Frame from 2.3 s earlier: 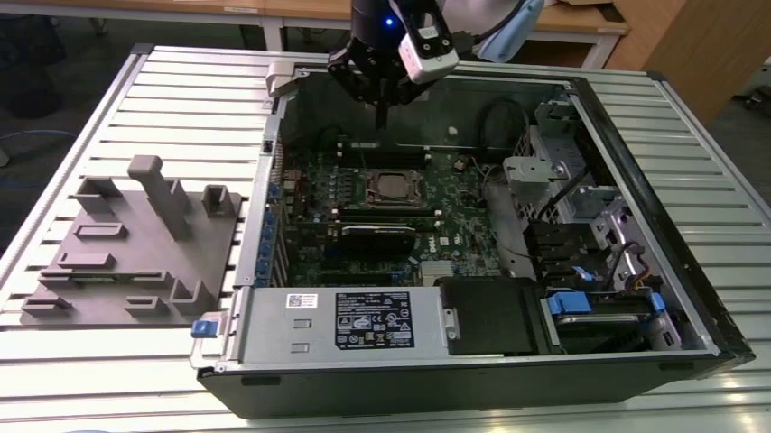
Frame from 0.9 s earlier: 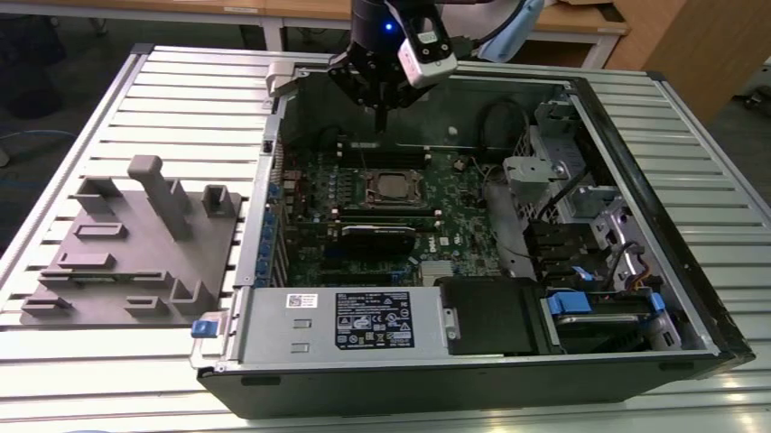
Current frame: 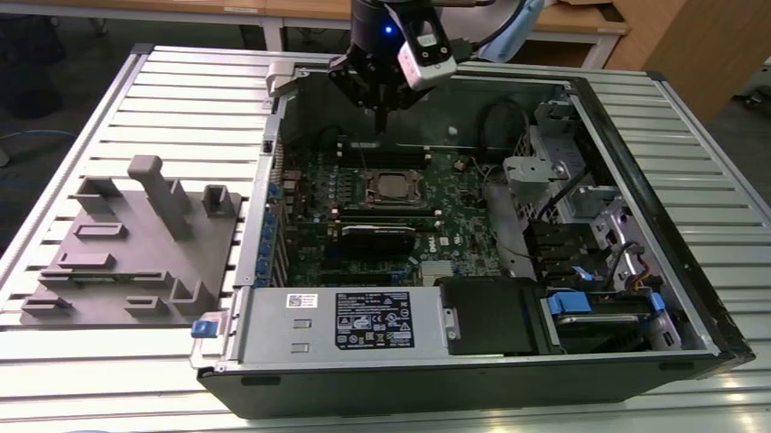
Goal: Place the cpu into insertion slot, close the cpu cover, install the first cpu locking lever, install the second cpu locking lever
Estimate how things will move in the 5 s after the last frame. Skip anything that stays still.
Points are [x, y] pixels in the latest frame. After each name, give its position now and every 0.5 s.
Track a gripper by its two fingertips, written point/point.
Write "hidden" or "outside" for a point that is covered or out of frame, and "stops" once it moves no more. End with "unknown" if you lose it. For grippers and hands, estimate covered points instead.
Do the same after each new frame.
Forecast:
gripper: [379, 165]/[379, 165] [379, 166]/[379, 166] [379, 167]/[379, 167] [379, 168]/[378, 168] [378, 171]/[378, 171] [378, 174]/[378, 174] [378, 176]/[378, 176] [378, 177]/[378, 177] [378, 177]/[378, 177] [378, 180]/[378, 180] [378, 183]/[378, 183]

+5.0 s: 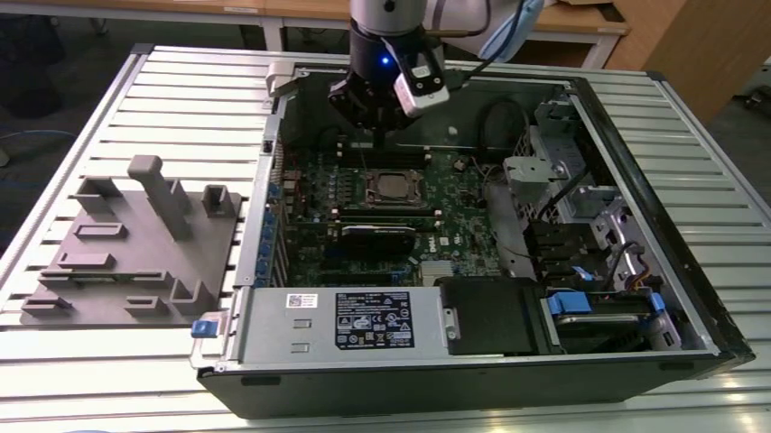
gripper: [378, 183]/[378, 183] [377, 186]/[377, 186] [377, 189]/[377, 189] [377, 192]/[377, 192] [381, 192]/[380, 192] [387, 192]/[387, 192] [394, 192]/[393, 192] stops

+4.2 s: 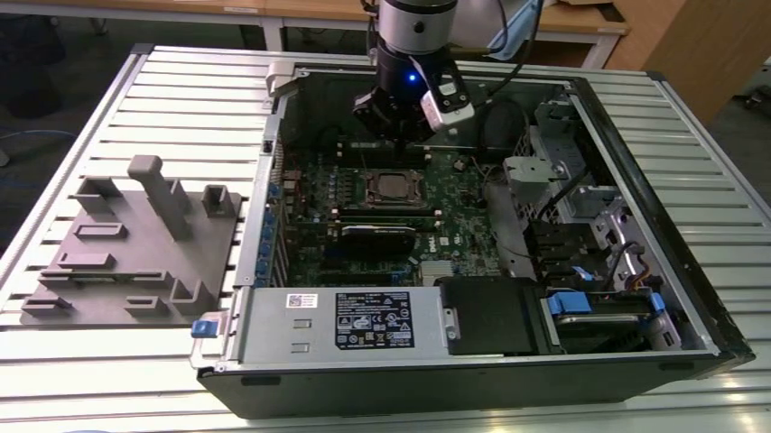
gripper: [397, 192]/[397, 192] [397, 192]/[397, 192] [395, 192]/[395, 192] [390, 193]/[390, 193] [384, 193]/[384, 193] [380, 193]/[380, 193] [377, 193]/[377, 193] stops

